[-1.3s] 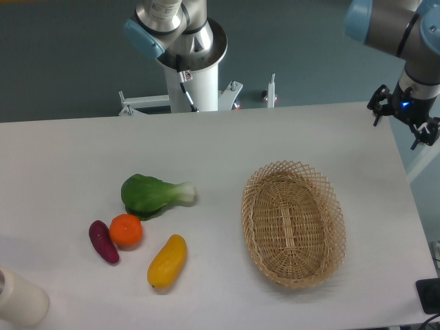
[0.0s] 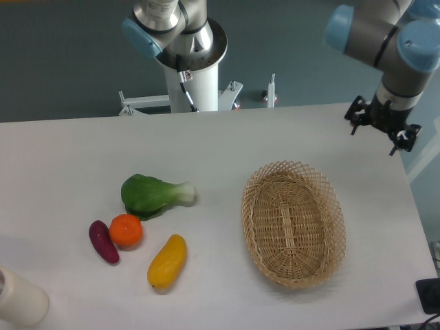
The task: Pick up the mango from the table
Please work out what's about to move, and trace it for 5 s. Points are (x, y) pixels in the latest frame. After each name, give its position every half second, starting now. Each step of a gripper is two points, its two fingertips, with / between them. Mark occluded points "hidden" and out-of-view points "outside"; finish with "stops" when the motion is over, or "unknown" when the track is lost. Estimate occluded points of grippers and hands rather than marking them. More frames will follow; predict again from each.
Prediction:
gripper: (388, 150)/(353, 132) (356, 164)/(319, 148) (305, 183)/(267, 170) (269, 196)/(230, 184) (242, 215)/(202, 204) (221, 244)/(182, 232) (185, 250)/(150, 235) (179, 264)/(144, 249) (179, 266)/(145, 250) (178, 269)/(149, 257) (172, 269)/(158, 263)

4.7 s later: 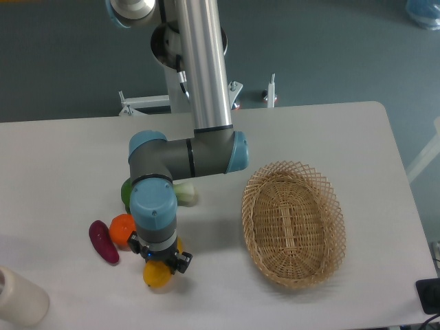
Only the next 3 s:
yellow mango: (163, 262) (163, 261) (192, 251) (246, 232) (299, 213) (332, 198) (347, 187)
gripper: (174, 269)/(153, 260) (172, 268)/(157, 262) (202, 256)/(185, 251) (263, 238)/(245, 235) (312, 217)/(294, 214) (348, 201)/(330, 197) (359, 192)/(341, 186)

